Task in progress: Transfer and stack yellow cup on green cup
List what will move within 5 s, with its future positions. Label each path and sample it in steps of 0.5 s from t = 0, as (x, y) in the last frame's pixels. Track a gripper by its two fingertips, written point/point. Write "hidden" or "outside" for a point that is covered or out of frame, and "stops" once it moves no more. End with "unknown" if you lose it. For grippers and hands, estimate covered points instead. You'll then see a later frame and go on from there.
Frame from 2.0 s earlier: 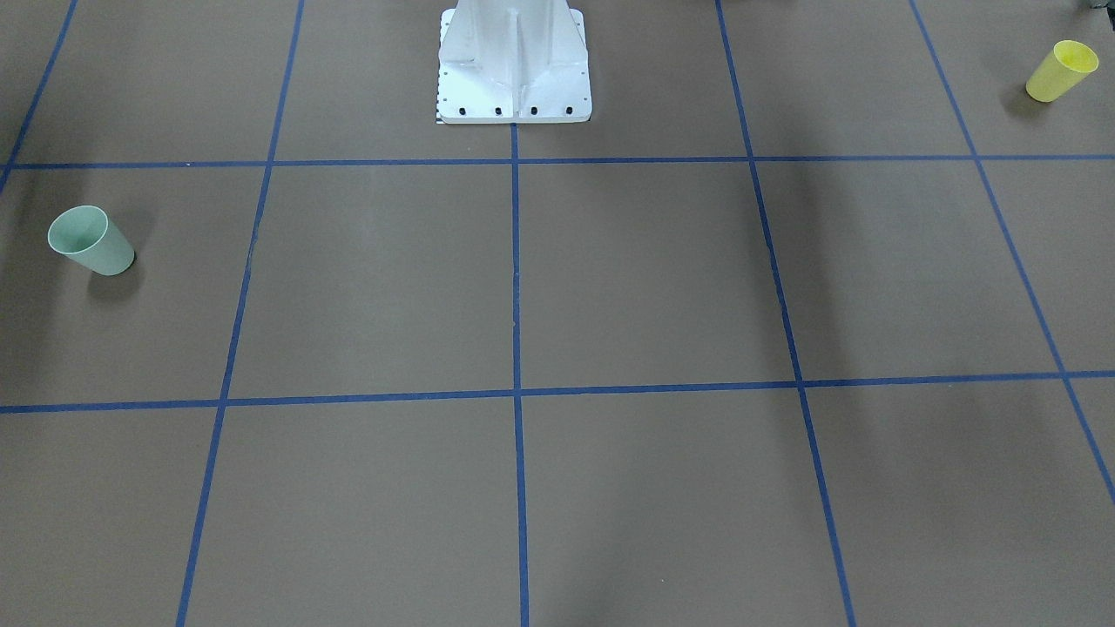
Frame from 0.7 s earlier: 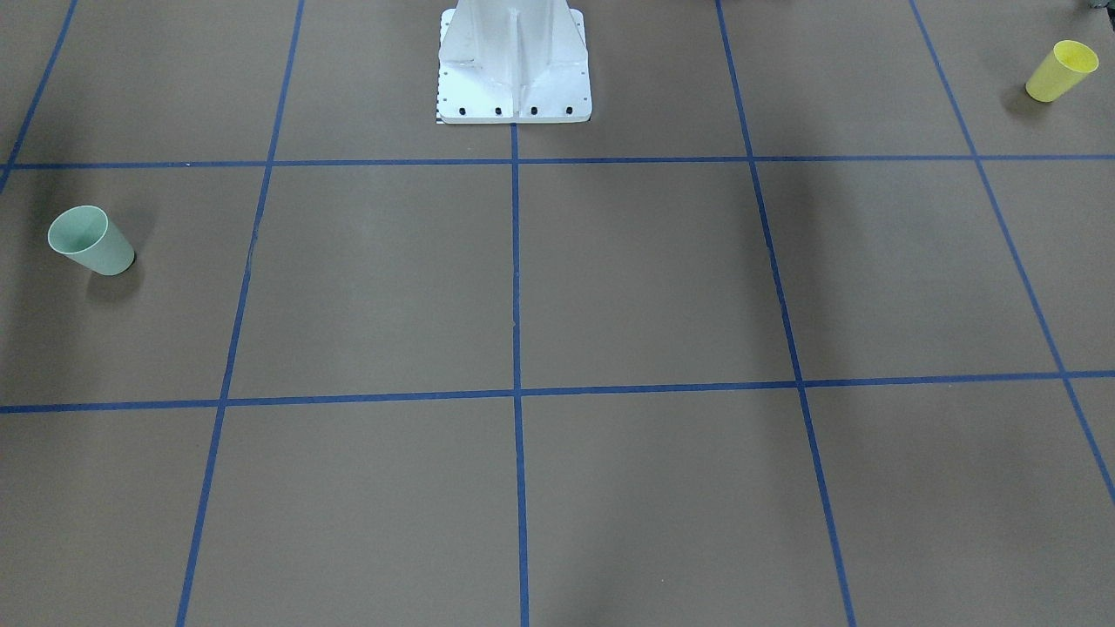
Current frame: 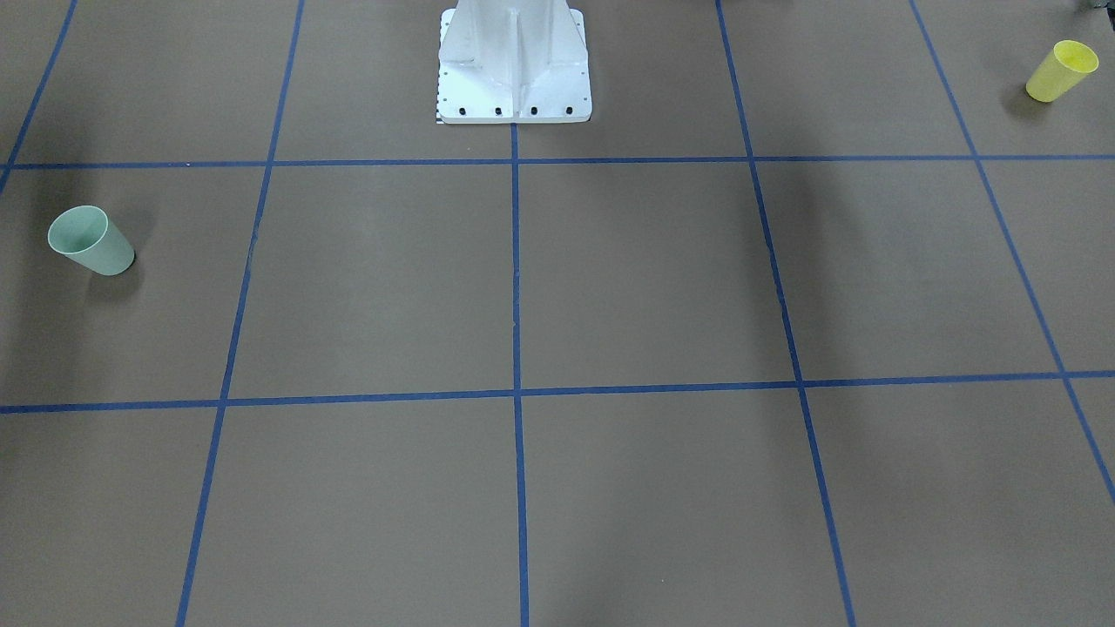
robot's left gripper: outside outside outside outside outside outside outside outside outside (1070, 66)/outside (1046, 68)/(1095, 88)

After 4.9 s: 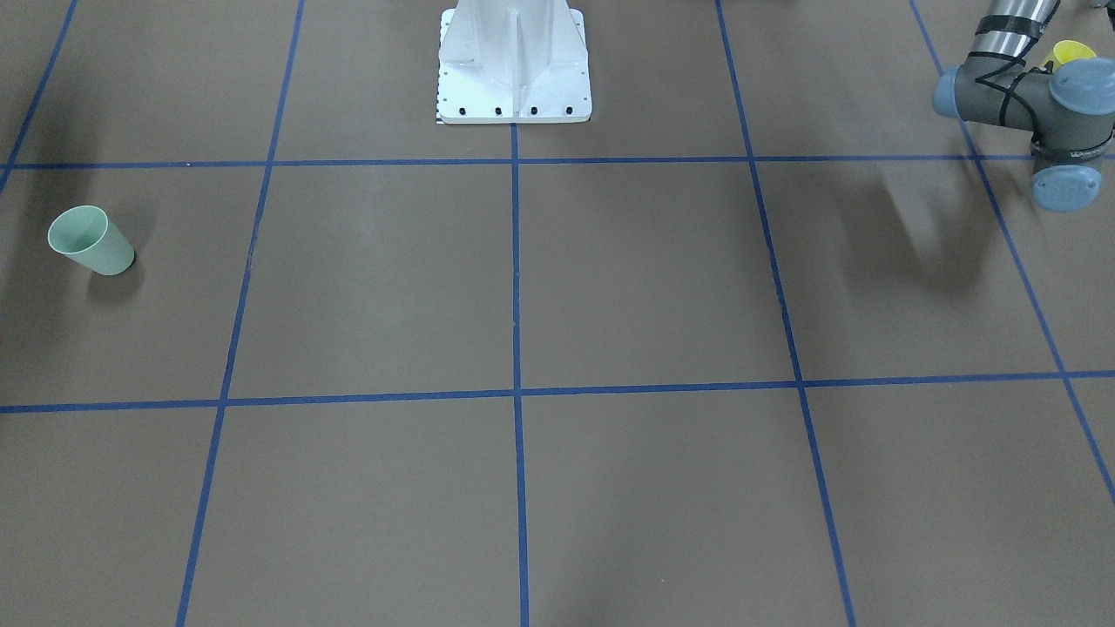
robot's left gripper: (1049, 67)/(1099, 87) (1044, 74)/(1092, 94) (1029, 73)/(1074, 92) (1021, 70)/(1066, 87) (1024, 68)/(1069, 86) (1031, 65)/(1076, 84) (1039, 62)/(1084, 80) (1044, 59)/(1089, 77) (1045, 59)/(1090, 77) (1054, 64)/(1086, 79) (1083, 46)/(1113, 66)

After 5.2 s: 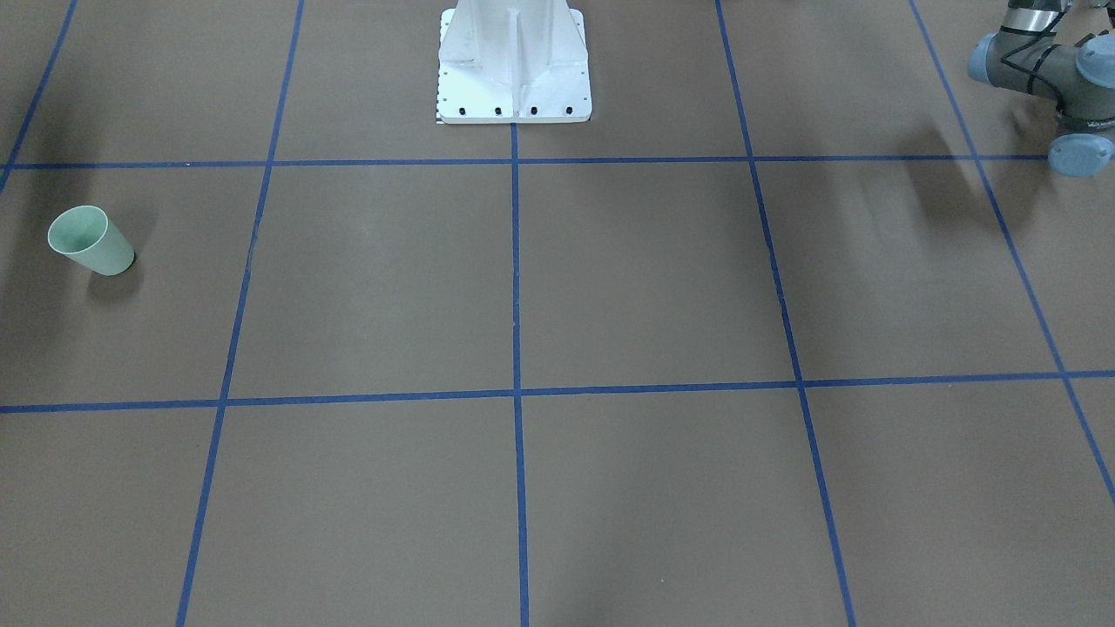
yellow cup: hidden hidden hidden hidden hidden hidden hidden hidden (1064, 349) (910, 289) (740, 236)
robot's left gripper: (1105, 36)/outside outside outside outside outside outside outside outside (1090, 375)/(1020, 344) (937, 325)/(892, 280) (732, 266)/(717, 222)

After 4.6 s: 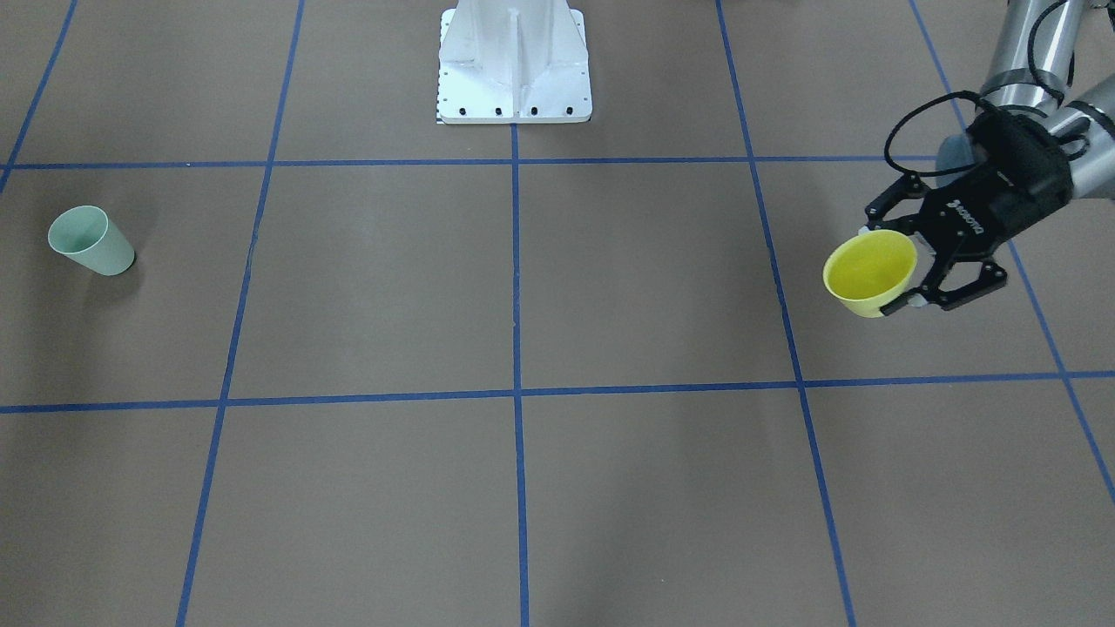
yellow cup: (869, 273) (695, 222) (591, 202) (564, 212) (553, 229) (548, 226) (544, 222) (541, 218) stops
robot's left gripper: (884, 310)/(847, 265) (692, 254)/(681, 210) (591, 233)/(582, 191) (559, 254)/(549, 212) (559, 263)/(549, 221) (557, 262)/(547, 220) (551, 256)/(542, 214) (547, 249)/(538, 207) stops
robot's right gripper: outside outside (102, 266)/(33, 286) (287, 213)/(214, 246) (441, 184)/(369, 218) (503, 184)/(433, 215) (535, 208)/(463, 234) (542, 209)/(471, 232) (542, 208)/(472, 228) (545, 205)/(477, 225) (544, 207)/(484, 226)

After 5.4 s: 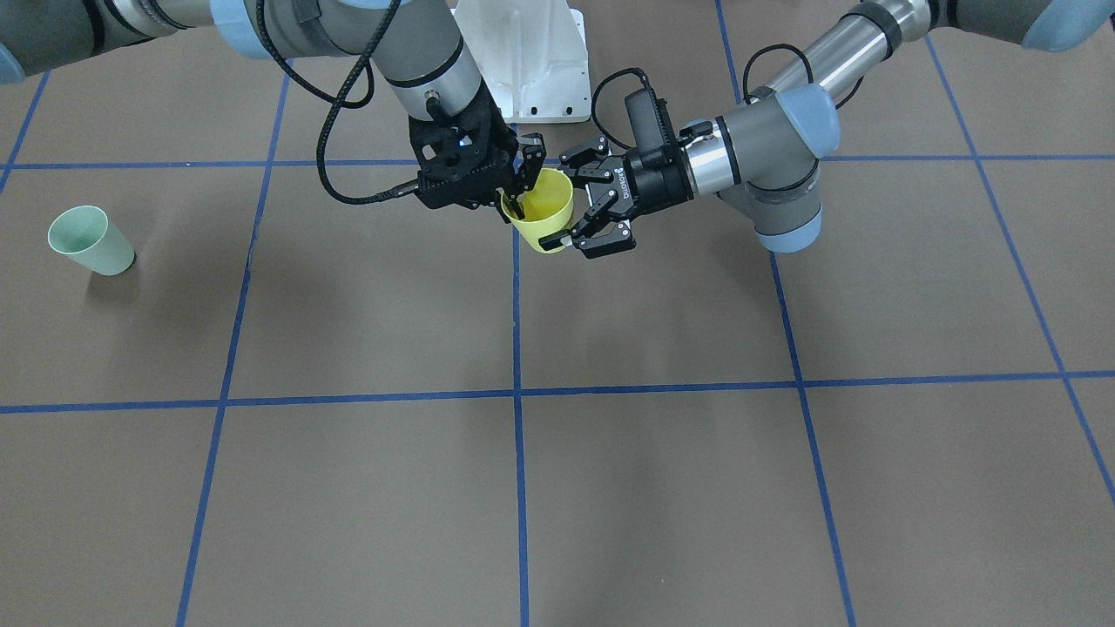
yellow cup: (540, 211) (537, 211) (501, 229) (408, 278) (315, 327) (204, 350) (81, 358) (37, 335) (20, 300) (21, 247) (30, 215)
robot's left gripper: (544, 244)/(536, 200) (549, 249)/(537, 189) (552, 252)/(538, 191) (554, 254)/(541, 193) (571, 277)/(552, 217) (649, 364)/(606, 308) (827, 440)/(762, 399) (988, 453)/(911, 425) outside/(1079, 388) outside outside
robot's right gripper: (530, 216)/(514, 221) (523, 218)/(520, 220) (511, 227)/(508, 228) (463, 265)/(460, 265) (344, 325)/(340, 326) (160, 369)/(156, 369) (48, 370)/(44, 371) (13, 350)/(9, 351) outside (5, 253)/(1, 254) (1, 212)/outside

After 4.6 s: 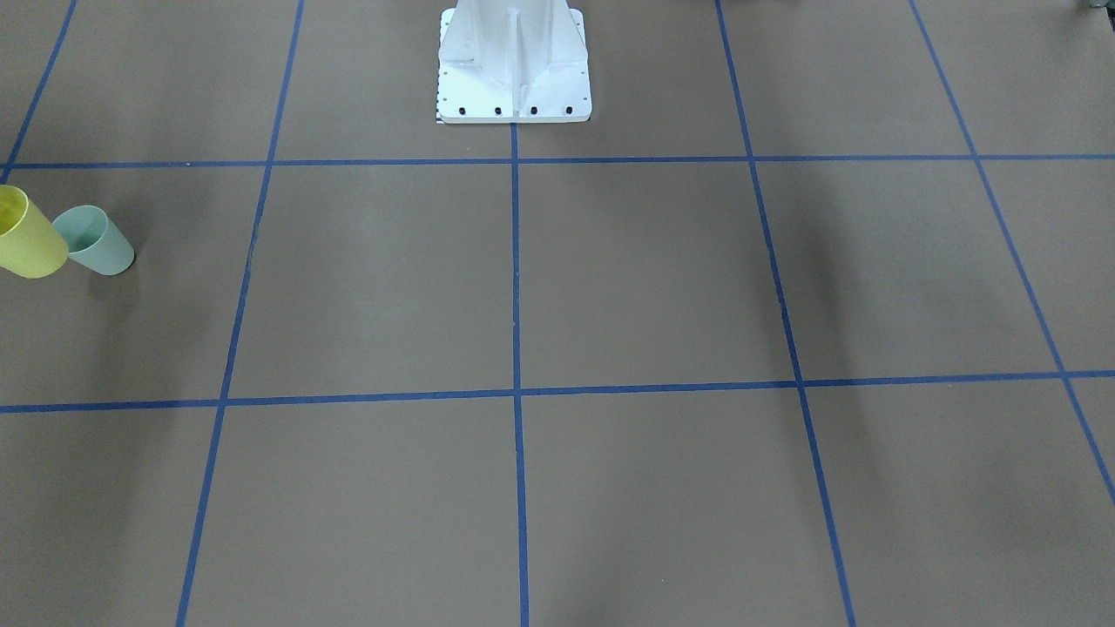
yellow cup: (23, 232) (33, 210) (43, 191) (58, 207) (73, 223) (82, 233) stops
robot's right gripper: (4, 240)/(1, 240) (7, 205)/(4, 205) (32, 201)/(29, 202) (38, 209)/(35, 209) (38, 211)/(35, 211) (57, 211)/(16, 217) (41, 227)/outside outside outside stops

